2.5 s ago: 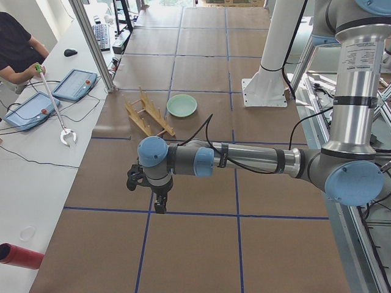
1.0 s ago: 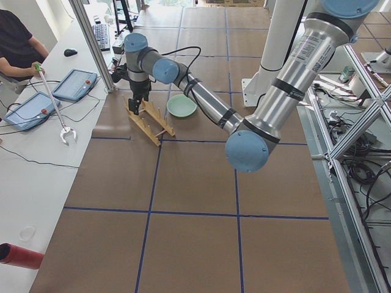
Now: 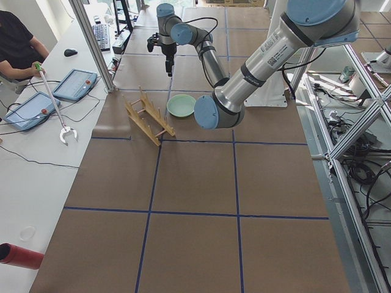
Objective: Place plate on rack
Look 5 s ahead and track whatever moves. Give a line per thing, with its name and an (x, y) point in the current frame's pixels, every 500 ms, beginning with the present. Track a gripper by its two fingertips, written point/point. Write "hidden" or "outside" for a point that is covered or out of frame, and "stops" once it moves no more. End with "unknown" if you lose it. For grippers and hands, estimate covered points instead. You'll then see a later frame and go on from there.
pale green plate: (181, 106) (181, 106) (181, 106) (181, 106) (181, 106) (181, 106) (181, 106) (181, 106) (180, 93) (179, 80) (173, 67)
black robot gripper: (170, 76)/(170, 73) (177, 86)/(178, 83) (184, 95)/(185, 92) (185, 97)/(185, 94) (186, 100)/(186, 97) (186, 100)/(186, 97) (186, 99)/(186, 97) (186, 99)/(186, 97) (183, 84)/(184, 82) (180, 68)/(181, 66) (174, 53)/(175, 51)

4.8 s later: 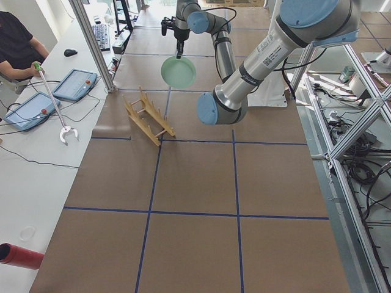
pale green plate: (178, 72) (167, 60) (149, 57) (129, 59) (125, 66) (127, 75) (129, 83) (131, 86) (132, 89) (134, 92) (133, 88)
black robot gripper: (178, 59)/(179, 57) (169, 45)/(170, 43) (152, 42)/(153, 40) (131, 46)/(132, 44) (126, 54)/(128, 52) (128, 63)/(130, 61) (131, 72)/(133, 71) (132, 75)/(134, 73) (134, 77)/(135, 76) (135, 80)/(137, 79) (134, 75)/(136, 74)

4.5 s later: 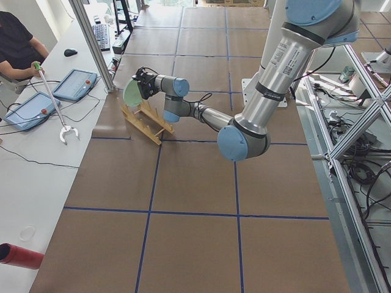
black robot gripper: (135, 80)/(137, 79) (134, 75)/(136, 74) (132, 76)/(134, 75) (130, 78)/(131, 76) (128, 80)/(130, 79) (128, 84)/(131, 80) (128, 80)/(131, 76) (128, 79)/(131, 75) (128, 100)/(132, 97) (129, 122)/(133, 118) (129, 145)/(133, 143)

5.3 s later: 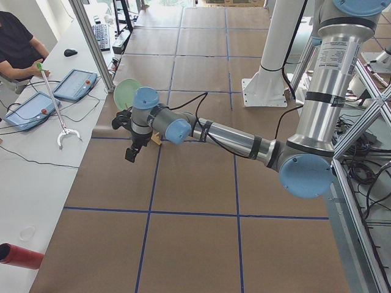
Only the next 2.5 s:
black robot gripper: (128, 161)/(133, 162) (136, 181)/(141, 180) (144, 199)/(149, 197) (153, 213)/(156, 210) (159, 221)/(162, 217) (162, 221)/(164, 217)

